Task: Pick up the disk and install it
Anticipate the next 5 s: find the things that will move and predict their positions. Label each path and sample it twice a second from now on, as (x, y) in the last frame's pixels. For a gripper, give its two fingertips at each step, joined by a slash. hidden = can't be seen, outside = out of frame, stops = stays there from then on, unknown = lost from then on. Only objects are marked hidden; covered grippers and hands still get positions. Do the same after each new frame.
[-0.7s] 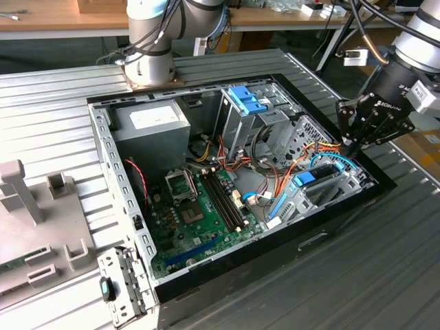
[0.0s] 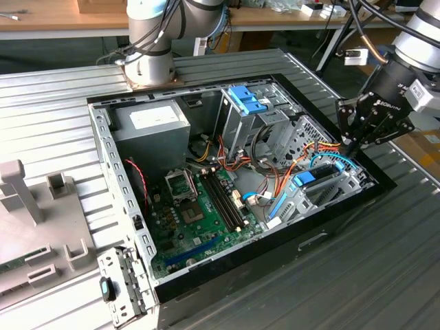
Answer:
gripper: (344, 150)/(349, 151) (344, 150)/(349, 151) (344, 150)/(349, 151) (345, 150)/(348, 151) (346, 149)/(349, 150) (350, 144)/(353, 145) (351, 142)/(354, 143) (350, 143)/(353, 144) stops

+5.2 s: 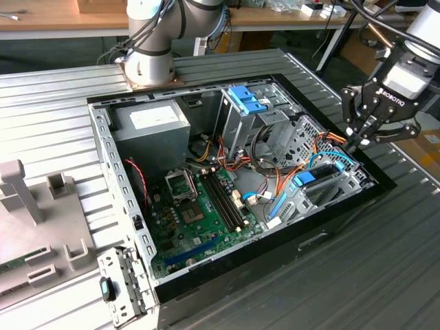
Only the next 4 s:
multicolored power cable: (315, 150) (317, 151) (318, 153) (317, 153) (317, 154) (314, 156) (311, 158) stops
blue SATA cable: (329, 155) (329, 155) (329, 155) (328, 155) (327, 155) (325, 156) (321, 159) stops
gripper: (349, 144)/(352, 146) (353, 148)/(356, 151) (355, 151)/(358, 154) (353, 154)/(356, 156) (349, 155)/(353, 157) (344, 156)/(347, 159) (335, 159)/(338, 162) (331, 161)/(334, 163) (331, 161)/(333, 164)

